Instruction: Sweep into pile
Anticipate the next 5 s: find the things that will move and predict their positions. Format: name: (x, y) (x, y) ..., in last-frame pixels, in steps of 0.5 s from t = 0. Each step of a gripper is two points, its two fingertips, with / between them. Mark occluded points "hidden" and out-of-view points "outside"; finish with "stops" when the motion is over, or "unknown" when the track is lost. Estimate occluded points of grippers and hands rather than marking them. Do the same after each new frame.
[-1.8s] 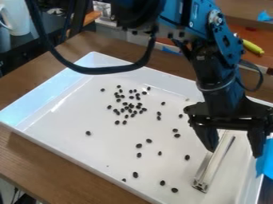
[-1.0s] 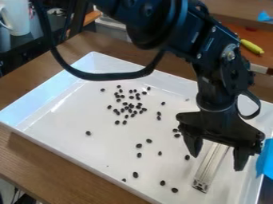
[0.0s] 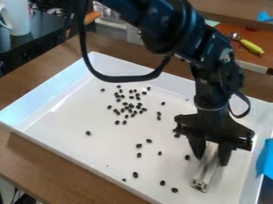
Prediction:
silver aluminum bar: (213, 158) (194, 145) (173, 133) (148, 125) (125, 116) (117, 105) (108, 95) (114, 92) (169, 135) (199, 162) (185, 166)
black beans: (138, 118) (137, 117) (135, 116) (130, 113) (121, 109) (114, 108) (107, 106) (102, 105) stops
robot gripper: (199, 159)/(224, 165) (181, 144)/(203, 150) (162, 132)/(181, 138) (138, 123)/(156, 128) (116, 115)/(133, 119) (107, 104)/(124, 108) (99, 93)/(116, 97) (104, 91)/(121, 94) (158, 134)/(179, 137) (187, 160)/(212, 164) (174, 163)/(197, 168)

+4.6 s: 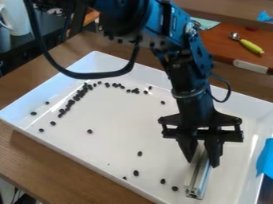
silver aluminum bar: (202, 165) (180, 166) (159, 168) (138, 163) (120, 154) (89, 138) (65, 122) (111, 114) (122, 144) (104, 141) (86, 138)
black beans: (102, 105) (101, 107) (100, 108) (98, 110) (96, 109) (94, 108) (93, 108) (93, 108) (93, 108) (91, 109) (88, 109)
white tray: (148, 130) (148, 132) (149, 135) (148, 137) (148, 137) (148, 138) (148, 138) (148, 138) (148, 138) (147, 139) (146, 140)
robot gripper: (190, 162)/(215, 167) (170, 163)/(192, 169) (149, 164)/(170, 170) (128, 160)/(148, 167) (111, 151)/(128, 158) (79, 136)/(95, 143) (55, 119)/(70, 126) (100, 113)/(117, 117) (111, 142)/(128, 148) (92, 140)/(108, 146) (74, 138)/(88, 144)

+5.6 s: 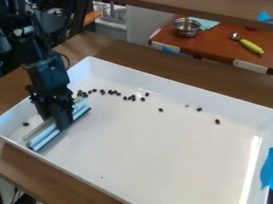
silver aluminum bar: (60, 125) (83, 115) (141, 127) (200, 140) (211, 141) (210, 138) (206, 135) (195, 129) (184, 123) (157, 110) (129, 96)
black beans: (85, 108) (85, 108) (85, 108) (85, 108) (85, 108) (84, 107) (85, 106) (86, 104) (88, 101) (84, 99) (81, 97)
white tray: (146, 140) (146, 140) (146, 140) (146, 140) (145, 139) (145, 138) (145, 136) (146, 133) (147, 131) (148, 129) (149, 128)
robot gripper: (48, 123)/(62, 130) (72, 114)/(88, 119) (130, 126)/(149, 131) (188, 138)/(211, 142) (200, 139)/(222, 143) (199, 136)/(221, 140) (194, 133)/(215, 136) (183, 127)/(203, 131) (172, 122)/(192, 126) (145, 109)/(164, 112) (118, 96)/(135, 98)

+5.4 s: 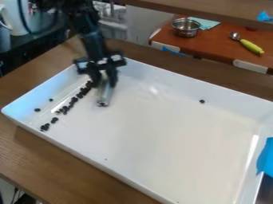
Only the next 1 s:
silver aluminum bar: (107, 85) (103, 84) (124, 86)
robot gripper: (97, 86)/(113, 87) (94, 84)/(110, 84) (116, 86)/(133, 86)

